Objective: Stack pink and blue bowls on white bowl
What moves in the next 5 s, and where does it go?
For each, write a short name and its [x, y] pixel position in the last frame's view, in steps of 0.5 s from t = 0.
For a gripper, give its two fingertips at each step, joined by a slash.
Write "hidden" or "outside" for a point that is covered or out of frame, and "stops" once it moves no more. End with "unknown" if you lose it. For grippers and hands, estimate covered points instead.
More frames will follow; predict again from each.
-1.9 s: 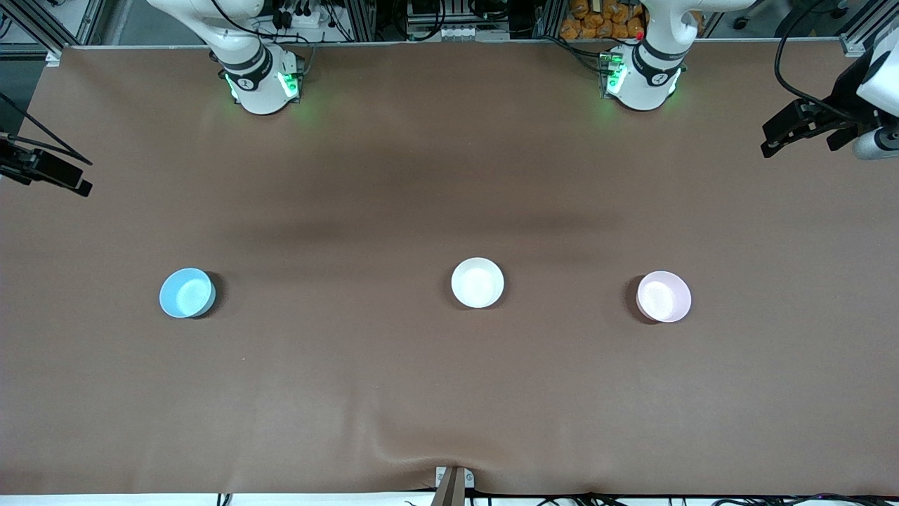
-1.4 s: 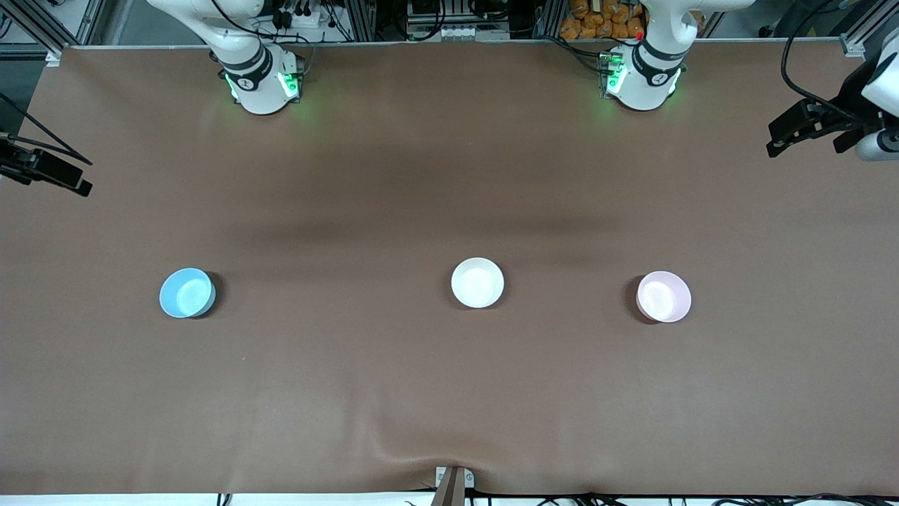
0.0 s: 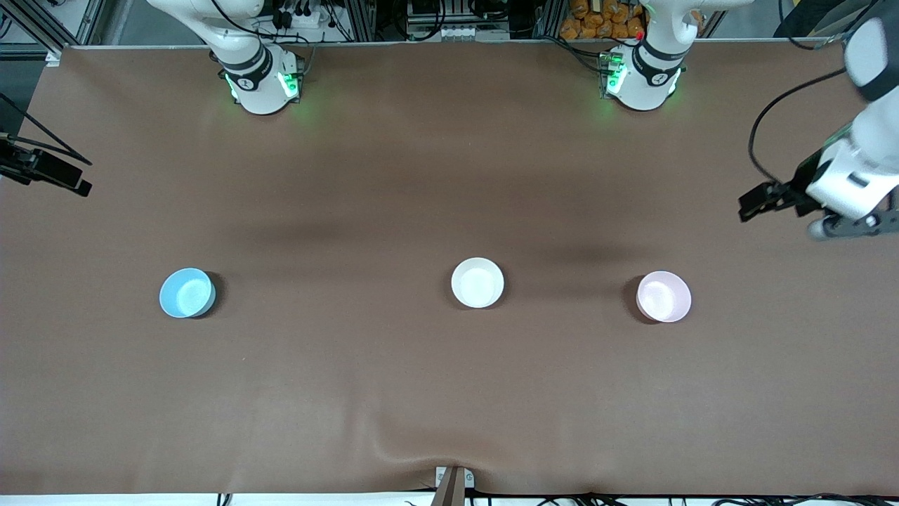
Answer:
pink bowl: [663, 297] [663, 297] [663, 297] [663, 297] [663, 297] [663, 297] [663, 297] [660, 295] [645, 290] [604, 281] [532, 271]
robot's left gripper: [741, 220]/[792, 215] [714, 256]/[760, 251] [701, 280]/[742, 274] [692, 288]/[730, 281] [676, 289]/[710, 283] [674, 291]/[705, 286] [676, 292]/[694, 289] [678, 293]/[679, 293] [673, 290]/[674, 290] [633, 284]/[634, 284] [555, 265]/[556, 265]

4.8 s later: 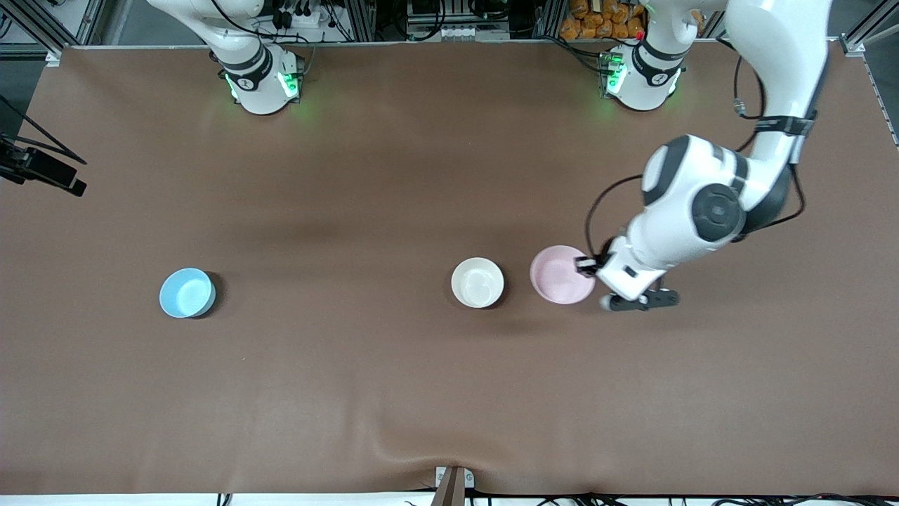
pink bowl: [562, 274] [487, 268] [480, 273] [477, 279] stops
robot's left gripper: [586, 272]/[587, 272] [510, 262]/[511, 262] [497, 272]/[498, 272] [494, 274]/[504, 272] [502, 290]/[538, 281] [581, 259]/[627, 247] [675, 234]/[727, 221] [733, 213]/[786, 195] [757, 194]/[810, 173] [765, 188]/[815, 168] [768, 170]/[822, 153]
robot's right gripper: [27, 179]/[81, 190] [26, 179]/[80, 190] [25, 179]/[79, 190] [23, 179]/[77, 190] [38, 190]/[90, 201] [78, 219]/[126, 228] [109, 272]/[149, 277] [150, 275]/[185, 278] [159, 277]/[185, 280] [173, 281]/[176, 281] [173, 289]/[174, 289]

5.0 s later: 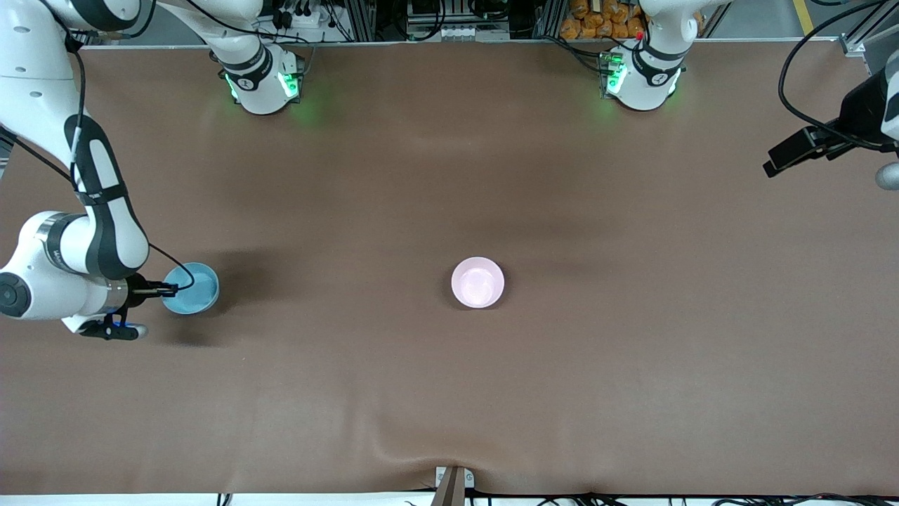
blue bowl: [190, 288] [263, 295] [356, 291] [440, 277] [467, 277] [472, 279] stops
robot's left gripper: [769, 171]/[822, 155] [772, 162]/[826, 144] [773, 166]/[827, 151] [773, 167]/[829, 155] [765, 164]/[824, 158] [758, 155]/[817, 152] [750, 154]/[808, 150] [730, 148]/[788, 143] [730, 147]/[789, 142] [745, 146]/[804, 139] [754, 143]/[813, 136]
robot's right gripper: [172, 287]/[173, 288] [240, 297]/[242, 297] [335, 294]/[336, 294] [426, 271]/[427, 272] [449, 271]/[451, 271] [451, 268]/[453, 269] [456, 271]/[457, 271] [456, 267]/[462, 270] [445, 271]/[474, 286] [329, 297]/[365, 312] [195, 258]/[238, 263]

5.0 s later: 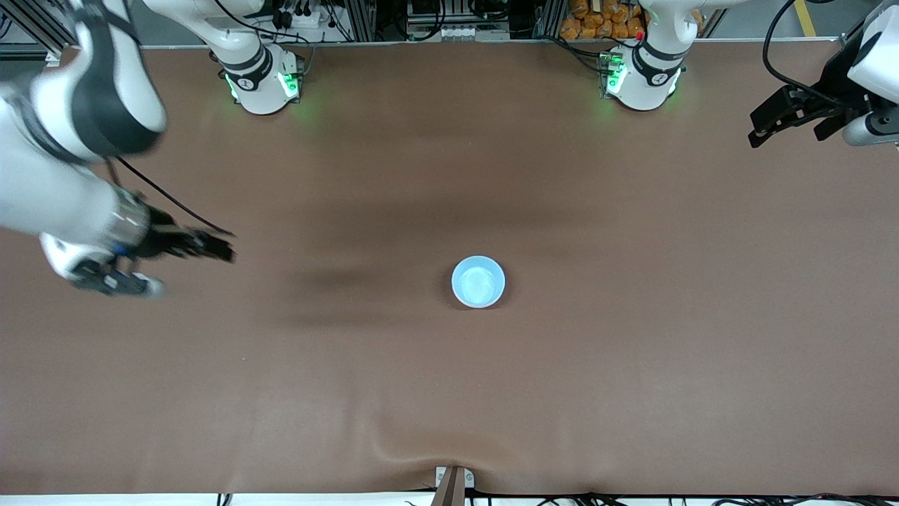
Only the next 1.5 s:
robot's right gripper: [187, 253]/[231, 257] [89, 205]/[140, 205] [46, 189]/[101, 189] [33, 180]/[91, 180]

